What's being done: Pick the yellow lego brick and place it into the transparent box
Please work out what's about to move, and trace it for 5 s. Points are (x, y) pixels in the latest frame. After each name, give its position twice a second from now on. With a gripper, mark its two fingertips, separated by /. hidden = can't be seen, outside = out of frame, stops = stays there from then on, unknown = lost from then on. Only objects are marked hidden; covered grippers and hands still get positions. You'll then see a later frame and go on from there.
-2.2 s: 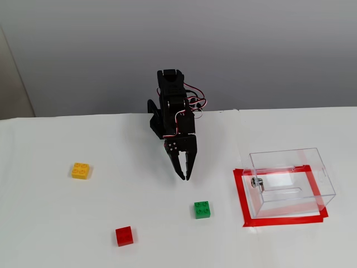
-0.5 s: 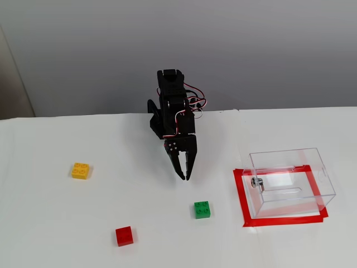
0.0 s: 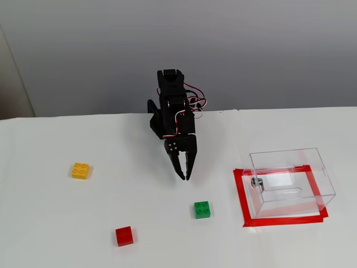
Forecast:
black robot gripper: (184, 179)/(187, 180) (184, 179)/(187, 180) (184, 179)/(187, 180) (178, 179)/(181, 179) (166, 178)/(169, 179) (133, 175)/(136, 177) (109, 169)/(110, 171) (91, 170)/(92, 172) (81, 169)/(83, 172) (76, 167)/(79, 172) (65, 167)/(70, 176)

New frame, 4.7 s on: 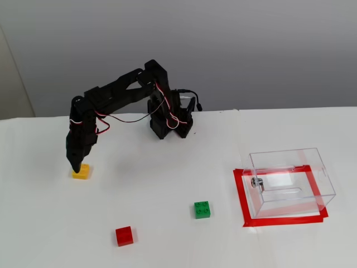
yellow lego brick: (80, 171) (80, 171) (80, 171) (80, 171) (80, 171) (80, 171) (80, 175) (78, 179) (70, 167) (76, 164) (115, 178)
black robot gripper: (74, 166)/(77, 173) (59, 167)/(65, 179) (62, 171)/(69, 182) (65, 174)/(73, 184) (68, 176)/(77, 186) (71, 176)/(80, 184) (73, 176)/(81, 183) (71, 178)/(79, 187) (68, 165)/(71, 176) (75, 160)/(80, 173) (112, 173)/(123, 186)

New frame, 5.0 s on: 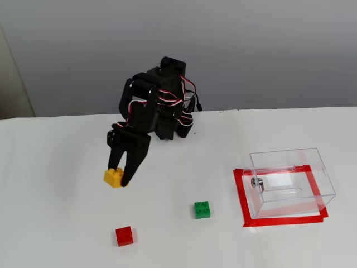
yellow lego brick: (115, 178) (164, 184) (212, 183) (255, 171) (282, 162) (294, 167) (298, 180) (302, 194) (304, 199) stops
black robot gripper: (112, 173)/(123, 186) (156, 184)/(174, 190) (202, 187)/(223, 185) (245, 177)/(264, 168) (273, 170)/(288, 157) (282, 171)/(297, 156) (280, 173)/(297, 157) (278, 175)/(297, 157) (277, 175)/(296, 158) (271, 177)/(285, 165) (238, 173)/(246, 170)

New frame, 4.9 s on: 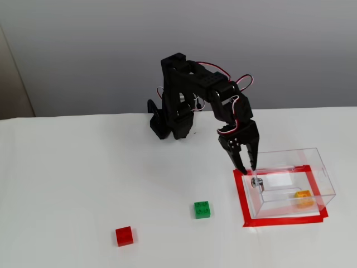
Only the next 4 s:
black robot gripper: (245, 174)/(254, 170) (210, 170)/(215, 170) (189, 169)/(193, 169) (178, 168)/(182, 169) (178, 170)/(182, 171) (178, 173)/(181, 174) stops

